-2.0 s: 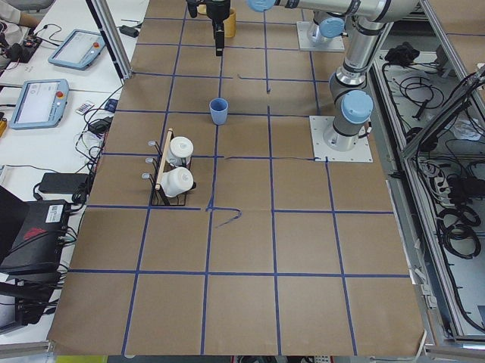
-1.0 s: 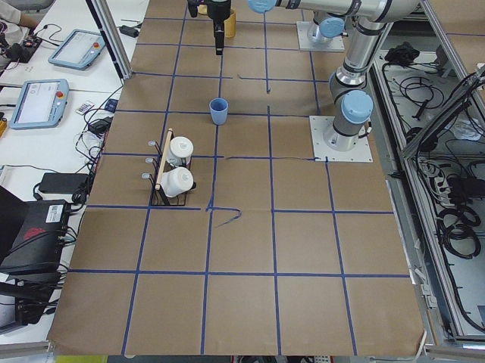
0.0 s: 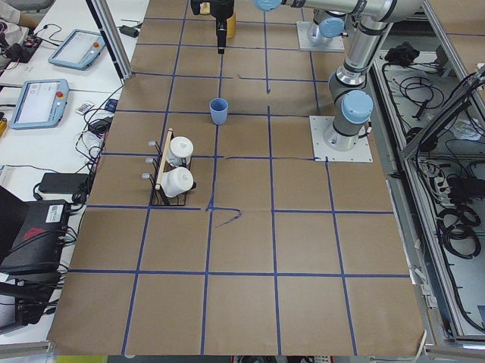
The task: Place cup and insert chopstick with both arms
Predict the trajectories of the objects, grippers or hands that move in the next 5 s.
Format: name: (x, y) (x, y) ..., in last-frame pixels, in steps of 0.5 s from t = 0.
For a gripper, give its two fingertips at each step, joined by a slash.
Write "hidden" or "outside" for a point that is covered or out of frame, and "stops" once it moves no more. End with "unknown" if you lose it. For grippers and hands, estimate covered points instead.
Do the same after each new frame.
light blue cup: (219, 111) (219, 111) (219, 111) (219, 111) (219, 111) (219, 111) (219, 111) (218, 112) (218, 107) (217, 92) (220, 67)
robot's left gripper: (221, 55)/(220, 39) (223, 55)/(222, 39) (223, 55)/(222, 39) (223, 59)/(223, 42) (222, 90)/(222, 74) (225, 111)/(225, 95) (222, 118)/(222, 102) (223, 122)/(221, 108) (222, 118)/(222, 114) (218, 96)/(218, 95) (225, 72)/(225, 71)
robot's right gripper: outside outside outside outside outside outside outside outside (209, 7)/outside stops

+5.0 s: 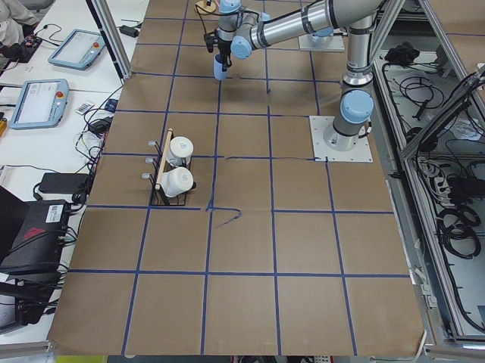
pink chopstick: hidden (222, 11) hidden hidden hidden hidden hidden hidden hidden hidden (215, 40)
robot's left gripper: (224, 73)/(224, 72) (229, 70)/(229, 69) (230, 72)/(230, 71) (230, 71)/(229, 68) (219, 66)/(216, 54) (212, 68)/(211, 53) (216, 57)/(216, 42) stops
robot's right gripper: (209, 8)/(214, 2) (213, 7)/(217, 1) (215, 7)/(217, 4) (215, 6)/(216, 4) (215, 4)/(215, 3) (215, 1)/(216, 0) outside outside outside (202, 18)/(202, 17) (208, 27)/(208, 26)

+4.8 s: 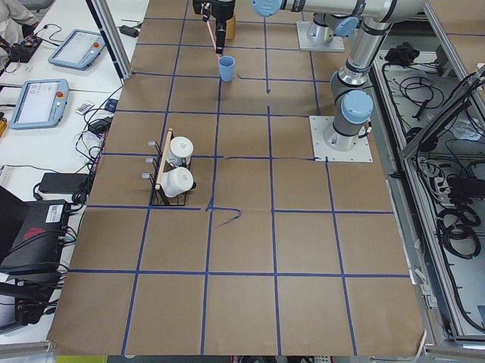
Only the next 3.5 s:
pink chopstick: (213, 38) (217, 43) (218, 51) (218, 59) stops
robot's right gripper: (206, 24)/(206, 23) (210, 29)/(211, 28) (213, 30)/(214, 28) (208, 27)/(214, 19) (212, 14)/(217, 4) (231, 6)/outside outside outside

